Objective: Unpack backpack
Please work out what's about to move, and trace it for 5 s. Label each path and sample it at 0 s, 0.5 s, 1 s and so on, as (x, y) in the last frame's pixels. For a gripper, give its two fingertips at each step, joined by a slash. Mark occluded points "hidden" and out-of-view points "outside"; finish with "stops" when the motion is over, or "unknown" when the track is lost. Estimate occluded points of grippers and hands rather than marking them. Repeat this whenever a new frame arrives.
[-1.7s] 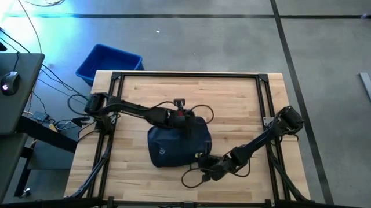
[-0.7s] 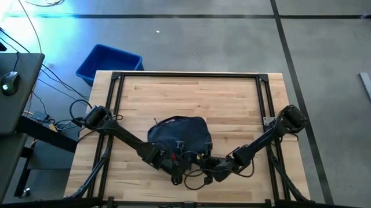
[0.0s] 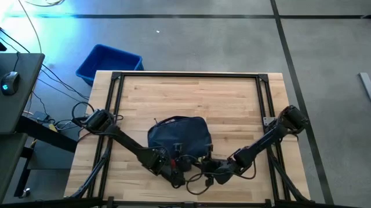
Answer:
navy blue backpack: (179, 142) (182, 139) (185, 137) (187, 138) (185, 150) (184, 162) (184, 164) (184, 164) (183, 162) (182, 159) (180, 151)
blue first aid kit: hidden hidden hidden (188, 126) (188, 137) (188, 148) stops
robot's left gripper: (192, 161)/(192, 162) (188, 161)/(188, 161) (172, 153)/(172, 153) (151, 142)/(152, 143) (146, 146)/(150, 152) (176, 183)/(175, 192) (186, 200)/(182, 207) (190, 185)/(189, 190) (183, 157)/(183, 157) (171, 121)/(171, 121) (157, 110)/(159, 112)
robot's right gripper: (193, 164)/(193, 163) (193, 164)/(192, 155) (198, 153)/(198, 152) (184, 169)/(184, 169) (189, 180)/(187, 169) (192, 173)/(192, 164) (194, 172)/(194, 163) (195, 171)/(195, 162) (204, 165)/(207, 156) (201, 175)/(201, 166) (197, 173)/(198, 164)

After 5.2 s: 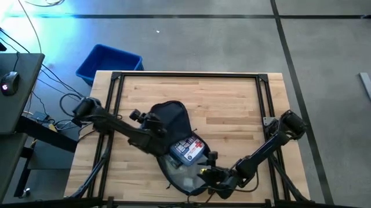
navy blue backpack: (180, 149) (185, 157) (183, 154) (183, 156) (184, 156) (184, 157) (183, 157) (183, 157) (183, 156) (183, 154) (182, 149)
blue first aid kit: (188, 150) (189, 150) (187, 148) (187, 149) (187, 148) (186, 148) (186, 148) (186, 148) (187, 147) (187, 143) (185, 137)
translucent zip bag: (187, 170) (187, 170) (183, 166) (181, 166) (183, 166) (184, 168) (183, 167) (181, 167) (181, 166) (182, 163) (182, 159)
robot's left gripper: (152, 112)/(157, 115) (172, 133)/(175, 138) (160, 126)/(162, 128) (160, 131)/(162, 133) (162, 132)/(163, 134) (162, 133)/(163, 135) (160, 133)/(162, 135) (160, 133)/(162, 135) (161, 133)/(163, 136) (165, 137)/(166, 139) (160, 136)/(162, 138)
robot's right gripper: (197, 174)/(197, 164) (192, 169)/(192, 160) (191, 167)/(190, 156) (188, 169)/(186, 159) (182, 173)/(181, 162) (182, 163)/(182, 162) (182, 159)/(182, 159) (190, 170)/(190, 165) (185, 168)/(184, 158) (182, 156)/(182, 147) (182, 144)/(183, 140)

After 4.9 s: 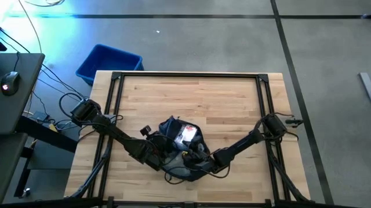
navy blue backpack: (183, 150) (177, 148) (176, 148) (177, 148) stops
blue first aid kit: (185, 136) (183, 142) (195, 142) (213, 112) (214, 113) (215, 115) (215, 116) (213, 117) (214, 116) (214, 114) (215, 112)
robot's left gripper: (163, 137)/(164, 139) (150, 131)/(153, 133) (150, 130)/(152, 132) (150, 130)/(152, 132) (152, 132)/(154, 134) stops
robot's right gripper: (182, 146)/(183, 141) (186, 153)/(186, 148) (200, 157)/(201, 153) (210, 121)/(212, 117) (207, 129)/(211, 118) (219, 113)/(226, 106) (226, 116)/(226, 116) (225, 112)/(225, 112) (220, 112)/(220, 112) (212, 122)/(212, 122) (216, 121)/(216, 121)

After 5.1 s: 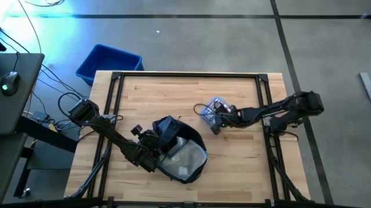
navy blue backpack: (179, 150) (179, 150) (179, 150) (179, 150) (176, 147) (172, 142) (171, 145) (169, 148) stops
blue first aid kit: (216, 112) (219, 107) (221, 101) (224, 95) stops
flat black rectangular case: (174, 146) (174, 146) (174, 146) (174, 146) (174, 143) (172, 137) (176, 126) (180, 116) (184, 104) (186, 93) (187, 90)
translucent zip bag: (183, 159) (183, 159) (183, 159) (183, 159) (180, 155) (176, 149) (174, 151) (172, 154) stops
robot's left gripper: (154, 133)/(156, 135) (155, 133)/(156, 135) (156, 132)/(158, 134) (156, 134)/(158, 136) (159, 136)/(160, 139) (154, 135)/(155, 137) (143, 132)/(144, 132) (141, 131)/(141, 132) (142, 133)/(142, 134) (142, 131)/(142, 132) (140, 130)/(140, 130)
robot's right gripper: (217, 119)/(217, 119) (208, 109)/(208, 109) (190, 149)/(190, 146) (172, 160)/(170, 152) (168, 148)/(169, 142) (165, 138)/(166, 134) (166, 137)/(166, 136) (180, 137)/(180, 136) (181, 96)/(181, 96) (183, 92)/(184, 88) (180, 103)/(182, 96)

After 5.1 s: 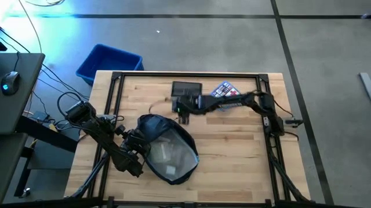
navy blue backpack: (168, 149) (167, 149) (168, 150) (170, 154) (170, 153) (169, 153) (169, 152) (168, 150) (167, 148) (166, 147) (164, 140)
translucent zip bag: (172, 155) (170, 154) (170, 155) (172, 159) (172, 158) (171, 158) (171, 156) (170, 154) (169, 152) (170, 150) (172, 138)
robot's left gripper: (138, 129)/(139, 130) (139, 129)/(143, 132) (142, 132)/(146, 135) stops
robot's right gripper: (179, 111)/(180, 103) (179, 170)/(175, 163) (172, 182)/(170, 175) (176, 192)/(172, 185) (172, 189)/(169, 181) (170, 188)/(169, 181) (167, 182)/(167, 182) (164, 177)/(164, 176) (167, 177)/(167, 172) (167, 171)/(167, 170) (170, 147)/(170, 147)

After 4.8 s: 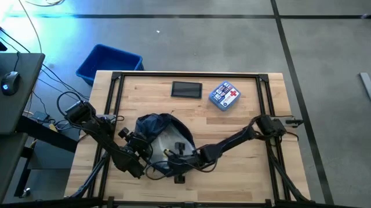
navy blue backpack: (166, 144) (163, 135) (162, 129) (161, 123) (163, 120) (166, 123) (162, 118) (152, 110) (141, 105) stops
translucent zip bag: (170, 147) (174, 127) (198, 115) (222, 105) (223, 123) (219, 139) (220, 142) (218, 148) (212, 157) (200, 163) (197, 164)
robot's left gripper: (141, 133)/(145, 136) (141, 133)/(145, 136) (143, 132)/(147, 135) (132, 111)/(137, 113) (134, 105)/(138, 107) (169, 135)/(172, 140) (182, 147)/(183, 152) (148, 131)/(150, 134) (153, 149)/(155, 152) (162, 154)/(164, 156) (171, 170)/(172, 174)
robot's right gripper: (167, 163)/(167, 163) (175, 131)/(175, 131) (197, 115)/(197, 115) (227, 88)/(227, 88) (218, 115)/(218, 115) (212, 124)/(212, 124) (214, 132)/(214, 132) (213, 144)/(213, 144) (195, 162)/(195, 162) (169, 173)/(169, 169) (194, 168)/(193, 158)

